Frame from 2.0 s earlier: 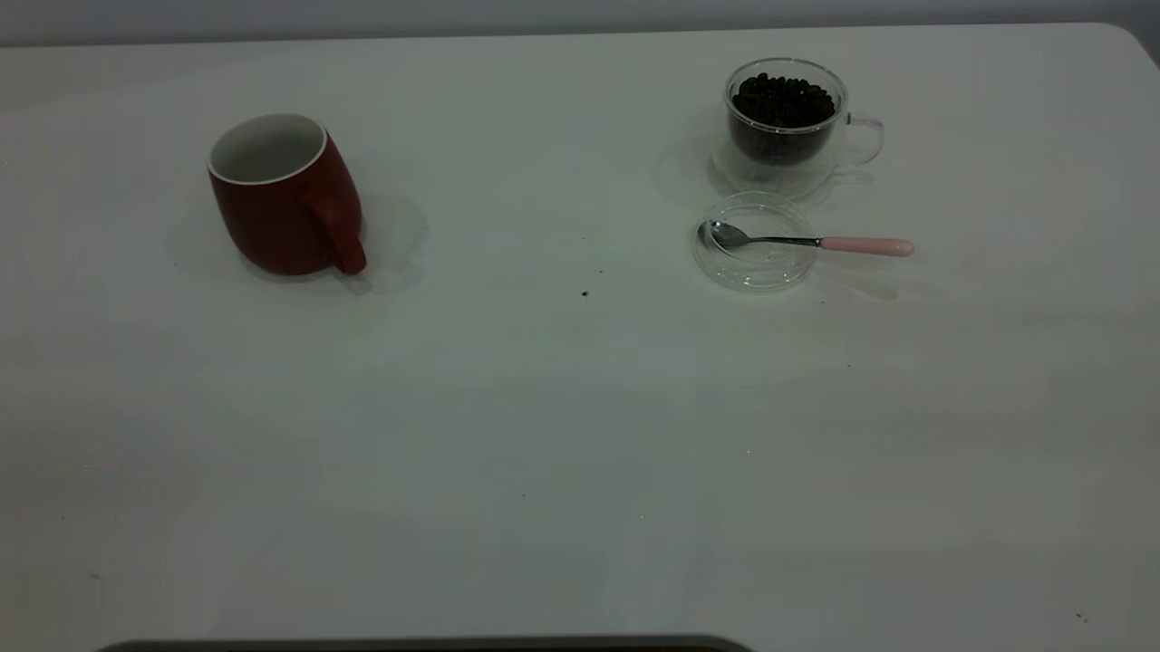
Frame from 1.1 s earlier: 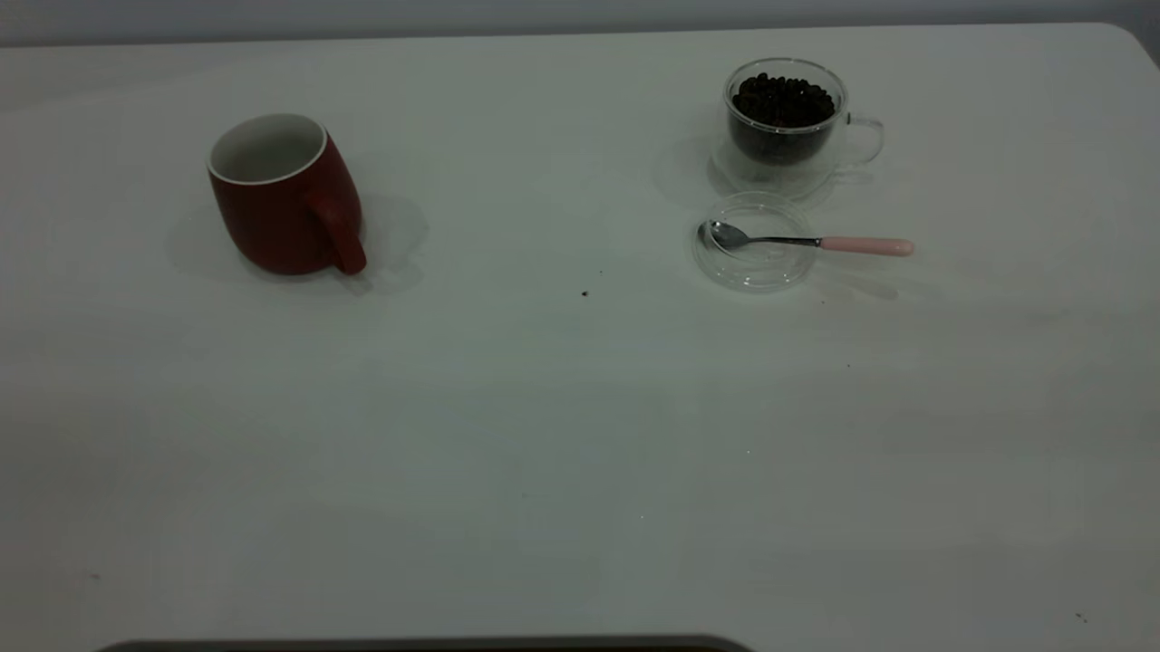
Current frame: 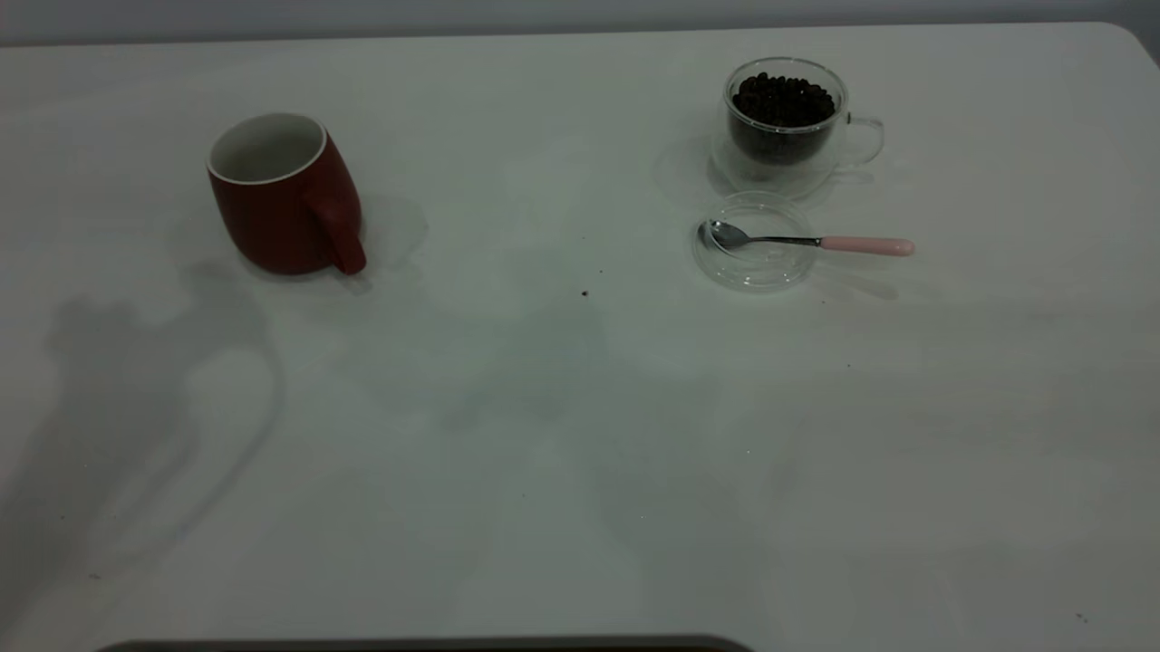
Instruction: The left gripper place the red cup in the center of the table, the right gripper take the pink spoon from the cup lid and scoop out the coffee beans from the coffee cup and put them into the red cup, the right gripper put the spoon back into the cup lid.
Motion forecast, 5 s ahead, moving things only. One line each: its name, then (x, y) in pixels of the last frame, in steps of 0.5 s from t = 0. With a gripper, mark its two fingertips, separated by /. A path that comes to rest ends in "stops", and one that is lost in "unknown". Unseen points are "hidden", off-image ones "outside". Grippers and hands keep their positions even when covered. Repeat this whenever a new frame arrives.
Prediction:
red cup: (286, 196) (355, 199) (424, 203) (492, 206) (517, 209) stops
robot's left gripper: outside (99, 89)/(103, 159) (213, 136)/(204, 203) (412, 149)/(404, 220) (284, 33)/(330, 105) outside outside outside outside outside outside

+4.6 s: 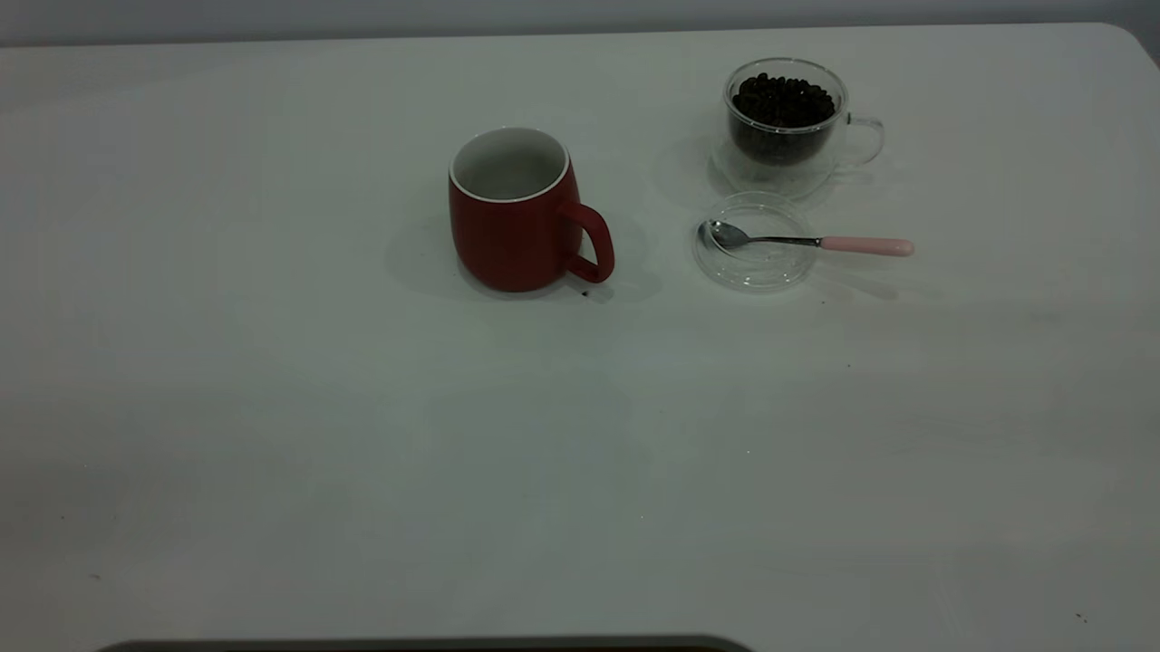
robot's right gripper: outside outside outside outside outside outside outside/(1146, 65) (924, 137)/(979, 210) (862, 207)/(901, 277) (841, 215)/(874, 283) (856, 222)/(875, 262)

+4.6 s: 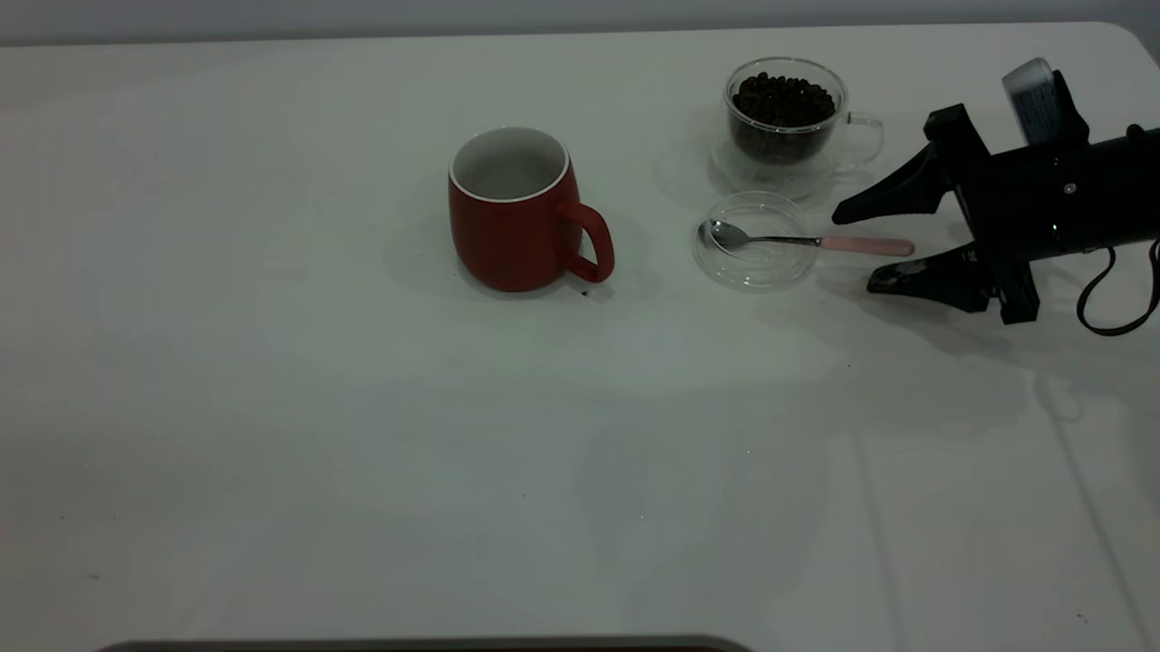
pink-handled spoon: (810, 241) (795, 228) (779, 215) (789, 164) (830, 74) (848, 89) (861, 94) (867, 89) (867, 72) stops
clear glass cup lid: (754, 241) (736, 241) (719, 241) (709, 241) stops
robot's right gripper: (841, 214)/(874, 280) (857, 225)/(874, 259) (846, 210)/(850, 222) (863, 146)/(867, 158) (915, 42)/(922, 52) (916, 62)/(923, 71) (924, 70)/(930, 81) (940, 66)/(944, 79) (938, 54)/(940, 68) (953, 59)/(954, 73) (953, 65)/(954, 79)

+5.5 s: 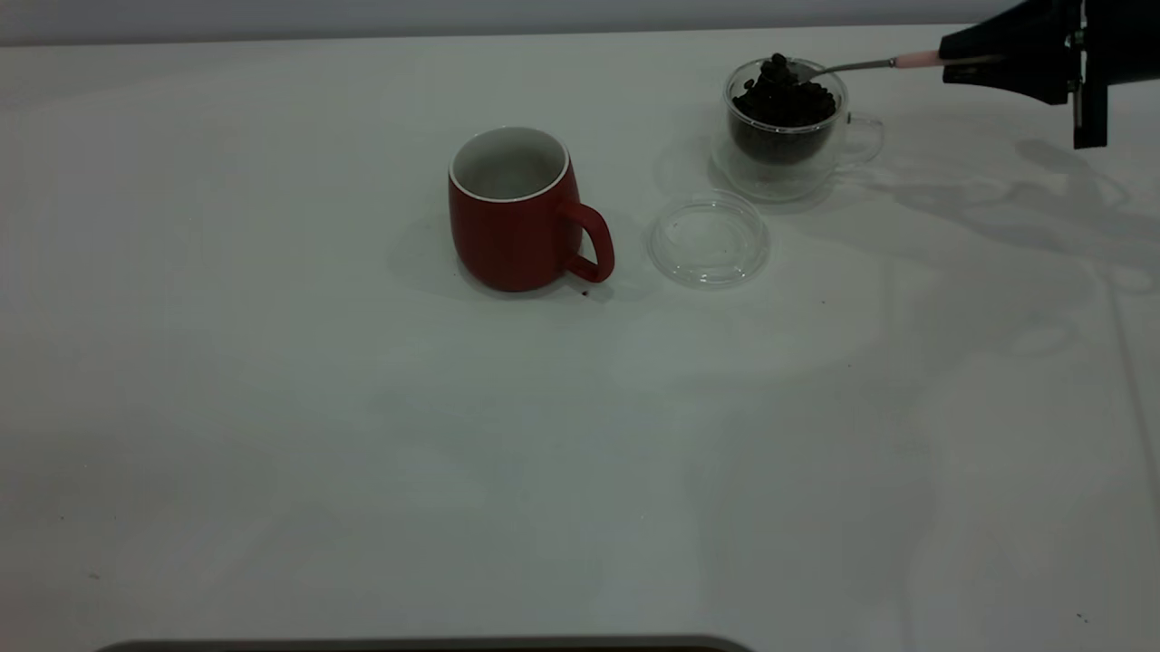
pink-handled spoon: (866, 65) (821, 58) (735, 72) (644, 95) (613, 109) (599, 117) (611, 65) (728, 83) (775, 159) (792, 219) (790, 226)
robot's right gripper: (948, 55)/(950, 69) (912, 39)/(914, 53) (829, 48)/(832, 62) (735, 66)/(739, 80) (688, 82)/(693, 95) (688, 92)/(693, 100) (689, 59)/(693, 67) (839, 43)/(841, 57) (864, 184)/(866, 199) (868, 217)/(872, 230) (848, 216)/(853, 228)

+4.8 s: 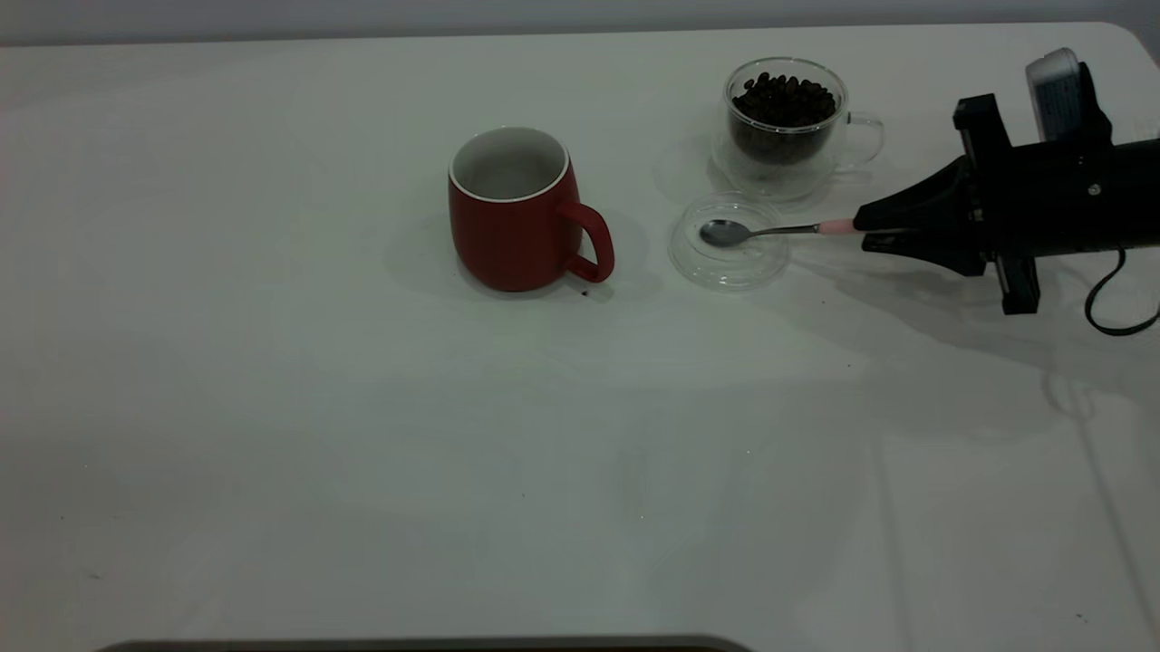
pink-handled spoon: (799, 230) (772, 219) stops
robot's right gripper: (865, 224)/(869, 237) (826, 209)/(831, 221) (826, 207)/(833, 224) (820, 197)/(842, 245) (830, 203)/(860, 261) (970, 127)/(1007, 189) outside outside outside outside outside

